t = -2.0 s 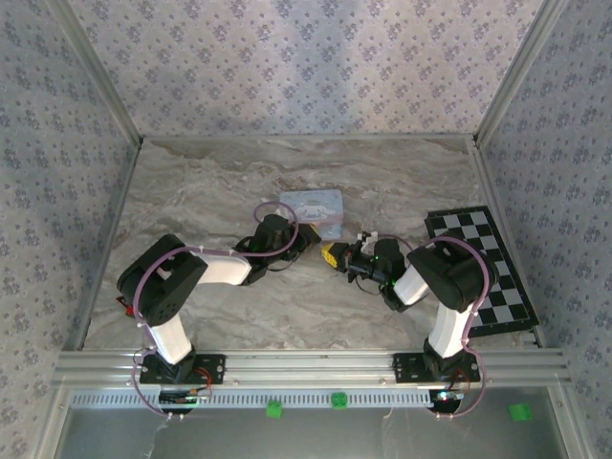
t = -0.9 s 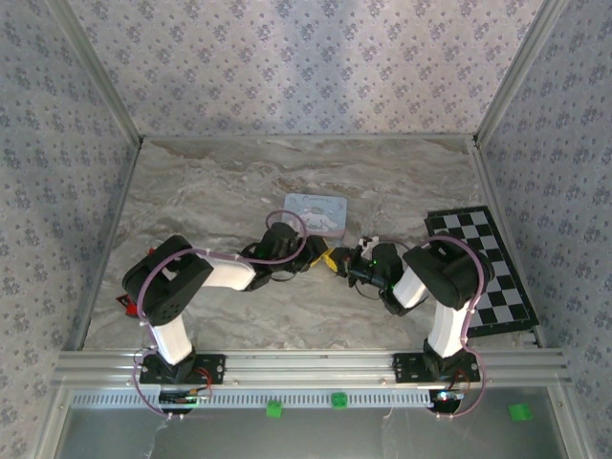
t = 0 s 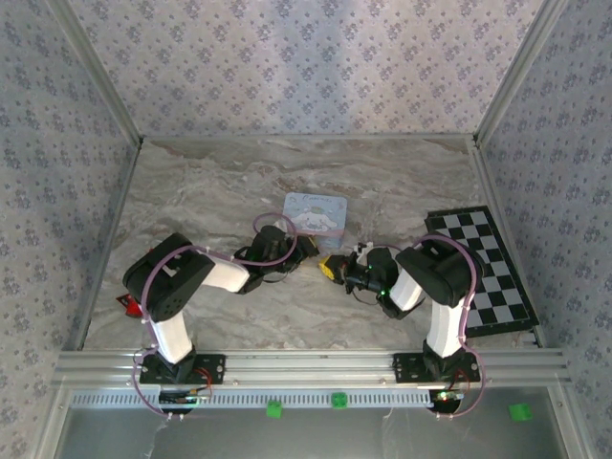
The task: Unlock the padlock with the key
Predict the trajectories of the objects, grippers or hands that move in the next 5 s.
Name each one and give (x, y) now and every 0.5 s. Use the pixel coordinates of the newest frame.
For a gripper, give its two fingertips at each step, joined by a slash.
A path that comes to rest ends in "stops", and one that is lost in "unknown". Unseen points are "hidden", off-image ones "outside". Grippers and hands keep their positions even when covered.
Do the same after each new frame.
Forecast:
small silver key: (319, 261) (319, 260) (322, 260) (323, 254) (327, 253) (327, 258) (326, 256) (326, 254) (326, 254) (325, 251) (324, 249)
robot's left gripper: (309, 251)/(314, 246) (312, 247)/(314, 245) (313, 247)/(315, 246) (315, 243)/(316, 241) stops
robot's right gripper: (321, 263)/(321, 263) (321, 262)/(321, 262) (325, 260)/(325, 260) (326, 255)/(326, 256) (329, 254)/(329, 254) (330, 255)/(330, 255) (329, 256)/(329, 256) (329, 255)/(329, 256) (330, 255)/(330, 255) (328, 252)/(328, 252) (327, 250)/(327, 250)

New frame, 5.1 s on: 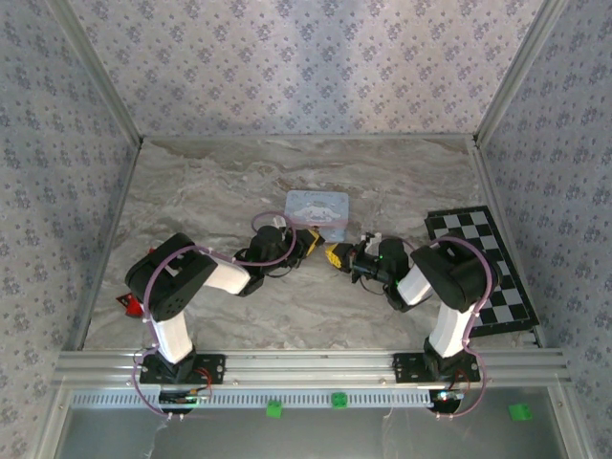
robot's right gripper: (328, 250)/(328, 250) (326, 244)/(326, 245) (333, 246)/(333, 247) (333, 246)/(333, 246) (331, 246)/(331, 246) (325, 246)/(325, 246) (332, 244)/(332, 244) (337, 245)/(337, 245) (338, 244)/(338, 244) (336, 243)/(336, 243) (334, 239)/(334, 239)

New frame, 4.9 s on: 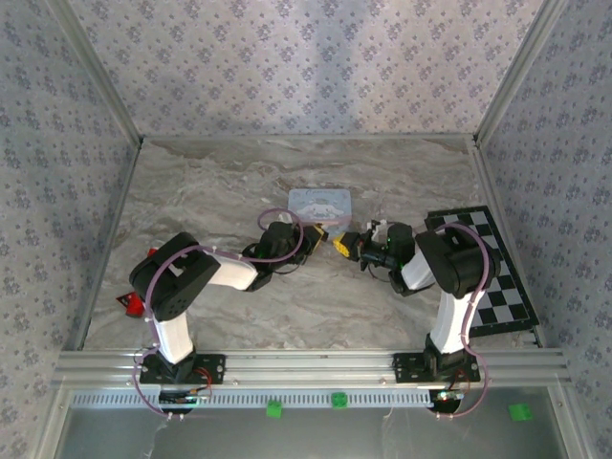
small padlock: (322, 233) (321, 230) (318, 225) (318, 229) (318, 241) (316, 246) (312, 245) (310, 243) (311, 241) (313, 239) (318, 237)
small silver key: (332, 240) (330, 238) (327, 232) (326, 237) (323, 246) (321, 251) (318, 254) (316, 254) (317, 252) (317, 249) (320, 246)
robot's left gripper: (322, 236)/(323, 235) (322, 233)/(323, 232) (319, 228)/(320, 226) (318, 232)/(319, 230) (323, 244)/(325, 240) (318, 254)/(324, 246) (310, 251)/(316, 242) (309, 244)/(312, 240) (311, 241)/(312, 238) (312, 237)/(312, 234) (320, 236)/(321, 234)
robot's right gripper: (334, 240)/(334, 240) (333, 238)/(333, 238) (330, 232)/(330, 232) (329, 238)/(329, 238) (325, 245)/(325, 245) (322, 251)/(322, 251) (318, 254)/(318, 255) (319, 256)/(319, 257) (319, 253)/(319, 253) (319, 250)/(319, 250) (323, 245)/(323, 245)

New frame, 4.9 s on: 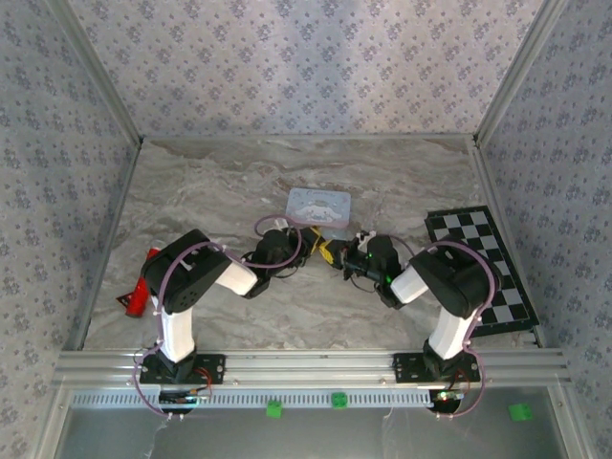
light blue tin box: (318, 214) (320, 216) (320, 219) (321, 223) (323, 225) (327, 228) (329, 228) (331, 229) (333, 228) (329, 232) (322, 236)
small padlock: (318, 237) (321, 236) (320, 241) (319, 246) (321, 248) (324, 251) (326, 250) (328, 249) (331, 247) (323, 254) (311, 262)
small silver key: (319, 246) (323, 246) (322, 250) (320, 256) (321, 259) (323, 261) (326, 260) (328, 259) (331, 257) (322, 264) (310, 272)
robot's left gripper: (319, 237)/(320, 235) (323, 236)/(323, 234) (320, 242)/(322, 239) (319, 245)/(320, 243) (320, 248)/(321, 246) (323, 251)/(325, 249) (326, 248)/(327, 246) (328, 249)/(329, 247) (333, 246)/(335, 244) (331, 249)/(332, 247) (310, 259)/(312, 257)
robot's right gripper: (321, 246)/(321, 247) (324, 244)/(325, 249) (333, 242)/(342, 253) (328, 269)/(342, 262) (327, 270)/(338, 262) (329, 265)/(340, 258) (330, 269)/(344, 260) (332, 265)/(345, 259) (337, 262)/(349, 257) (333, 267)/(346, 260) (316, 280)/(328, 266)

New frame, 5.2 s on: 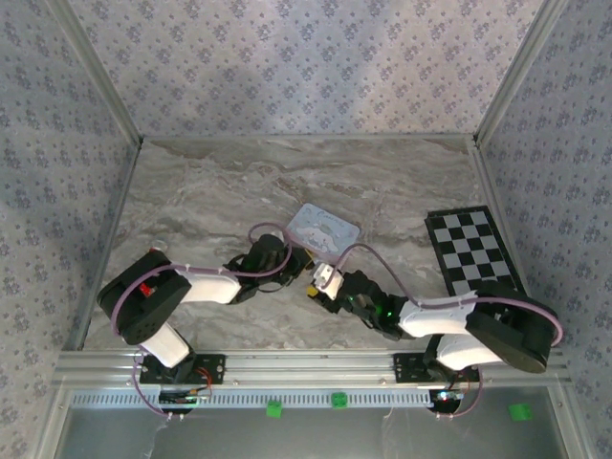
light blue tin box: (321, 236) (320, 237) (319, 236) (319, 235) (318, 232) (318, 231) (321, 228) (324, 227) (329, 227) (335, 227) (337, 227)
small padlock: (310, 262) (307, 261) (305, 260) (303, 257) (301, 253) (304, 253) (316, 255) (324, 258) stops
small silver key: (308, 272) hidden hidden hidden (301, 266) (306, 264) (323, 264) (328, 269) (326, 272) (325, 272) (320, 266)
robot's left gripper: (309, 260)/(311, 258) (307, 262)/(308, 259) (306, 260)/(307, 258) (303, 258)/(305, 256) (301, 252)/(302, 249) (300, 257)/(305, 249) (285, 248)/(301, 233) (280, 228)/(304, 220) (299, 238)/(322, 233) (304, 242)/(327, 235) (302, 243)/(324, 235)
robot's right gripper: (310, 286)/(319, 272) (305, 280)/(312, 269) (307, 275)/(312, 268) (306, 269)/(308, 267) (306, 260)/(306, 260) (310, 262)/(310, 261) (327, 264)/(327, 264) (338, 261)/(338, 261) (343, 256)/(351, 257) (337, 263)/(346, 264) (321, 260)/(329, 261)

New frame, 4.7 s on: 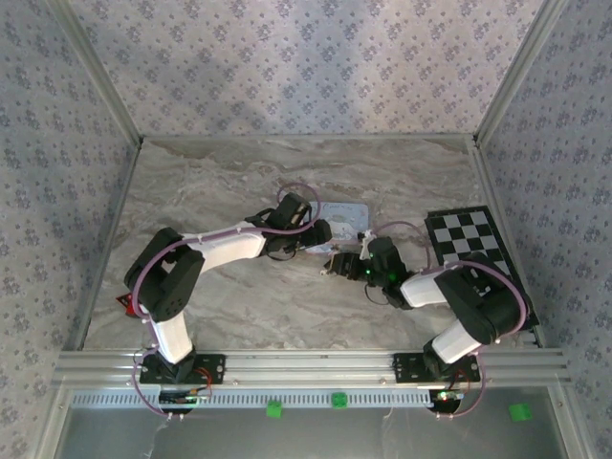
small padlock: (331, 260) (327, 257) (322, 253) (325, 254) (326, 254) hidden (335, 252) (337, 251) (340, 255) (349, 266) (358, 285)
small silver key: (324, 272) (317, 263) (310, 254) (317, 257) (318, 257) (321, 256) (324, 255) (326, 253) (329, 258) (338, 268) (347, 288)
robot's left gripper: (303, 242)/(326, 235) (301, 243)/(323, 235) (299, 245)/(321, 236) (297, 245)/(319, 236) (308, 236)/(329, 227) (307, 233)/(329, 223) (303, 231)/(324, 221) (303, 232)/(323, 221) (303, 233)/(323, 221) (286, 225)/(314, 216) (236, 259)/(265, 252)
robot's right gripper: (332, 260)/(341, 262) (322, 260)/(329, 261) (325, 254)/(327, 254) (330, 252)/(339, 255) (325, 250)/(337, 254) (329, 251)/(335, 252) (338, 251)/(340, 252) (340, 250)/(341, 251) (342, 253)/(342, 254) (353, 263)/(354, 263) (359, 283)/(360, 284)

